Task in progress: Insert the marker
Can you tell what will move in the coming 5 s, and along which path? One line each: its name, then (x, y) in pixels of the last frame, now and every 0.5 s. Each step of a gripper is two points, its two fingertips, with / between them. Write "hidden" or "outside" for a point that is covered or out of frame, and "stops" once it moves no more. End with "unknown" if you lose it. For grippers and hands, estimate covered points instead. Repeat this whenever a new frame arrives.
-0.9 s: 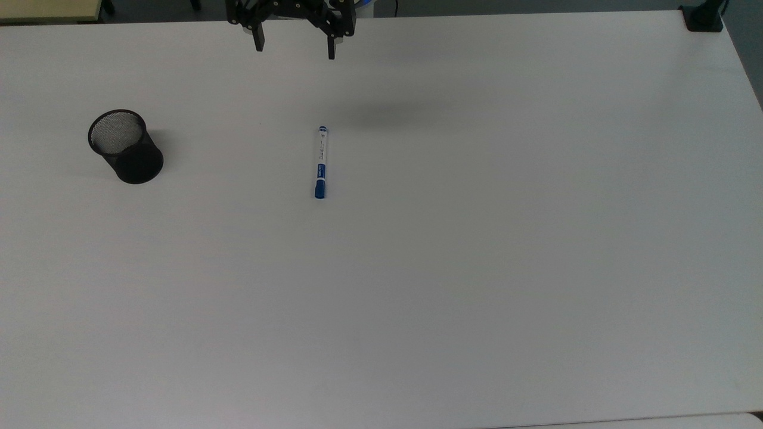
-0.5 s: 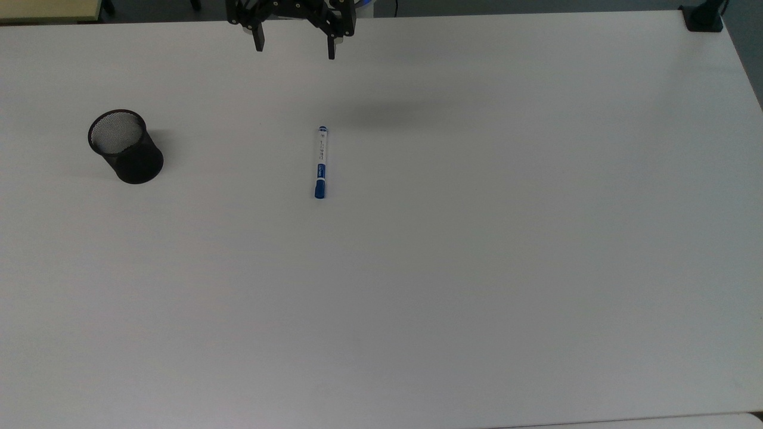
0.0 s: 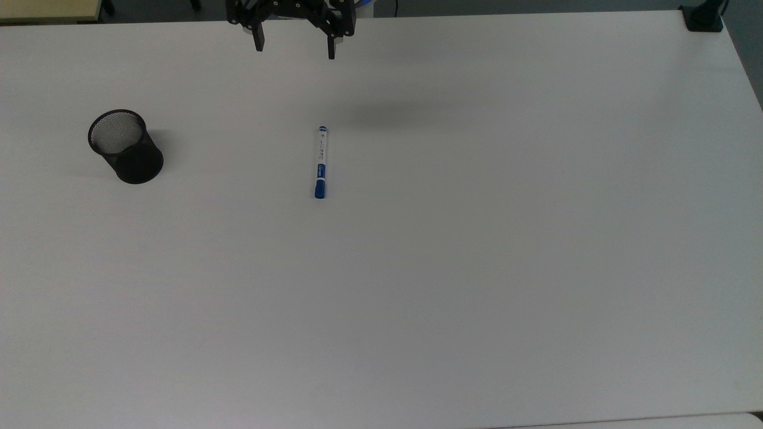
blue and white marker: (321, 162) (321, 162) (321, 162) (321, 162) (321, 162) (319, 163) (309, 164) (242, 131) (133, 101) (94, 113) (96, 128)
gripper: (264, 48)/(330, 55) (261, 59)/(324, 55) (266, 107)/(325, 104) (275, 154)/(329, 157) (288, 177)/(336, 181) (305, 191)/(327, 194) (305, 196)/(315, 198) (230, 158)/(242, 161) (87, 106)/(100, 111) (68, 125)/(80, 130) (70, 136)/(82, 141)

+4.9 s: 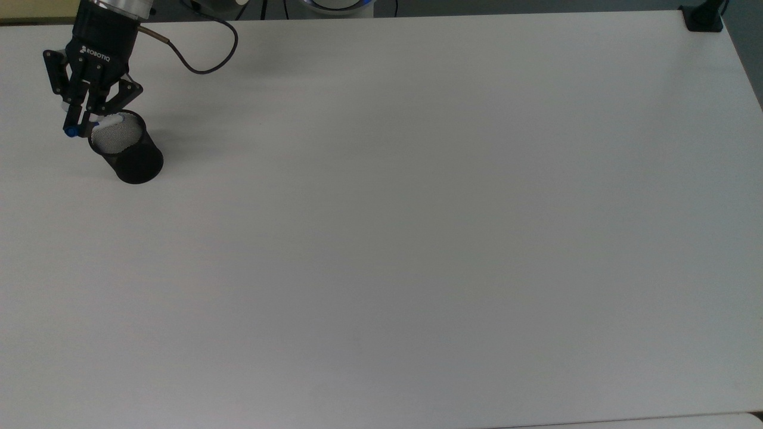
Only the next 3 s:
blue and white marker: (94, 125) (102, 135) (125, 147) stops
gripper: (69, 133)/(80, 138) (77, 145)/(88, 150) (61, 139)/(93, 153) (44, 120)/(93, 141) (101, 84)/(160, 107) (196, 33)/(259, 56) (222, 50)/(286, 66)

